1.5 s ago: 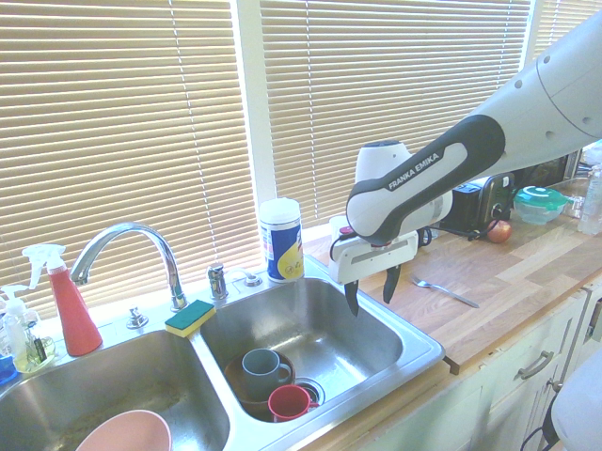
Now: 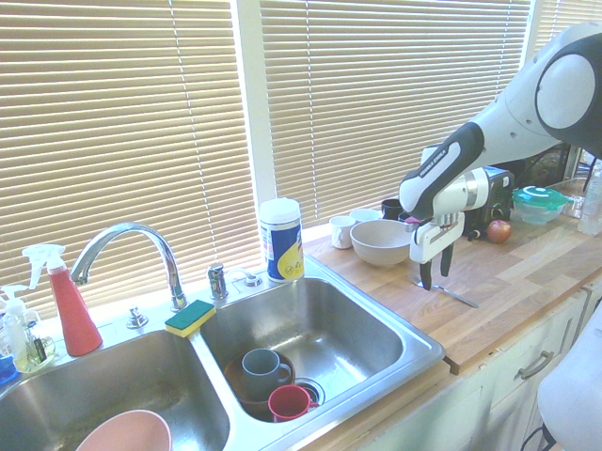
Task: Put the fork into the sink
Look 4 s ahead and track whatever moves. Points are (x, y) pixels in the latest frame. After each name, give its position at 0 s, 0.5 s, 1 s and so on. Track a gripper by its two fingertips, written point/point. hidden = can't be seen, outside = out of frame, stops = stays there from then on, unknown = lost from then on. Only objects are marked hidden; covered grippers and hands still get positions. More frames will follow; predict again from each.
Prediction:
silver metal fork: (445, 292) (445, 292) (445, 292) (442, 290) (426, 285) (340, 313) (306, 345) (306, 368) (312, 375)
robot gripper: (428, 290)/(445, 276) (431, 293)/(444, 283) (434, 294)/(441, 289) (433, 290)/(437, 288) (417, 284)/(421, 282) (332, 310)/(337, 308) (300, 341)/(305, 339) (301, 364)/(305, 363) (308, 373)/(312, 371)

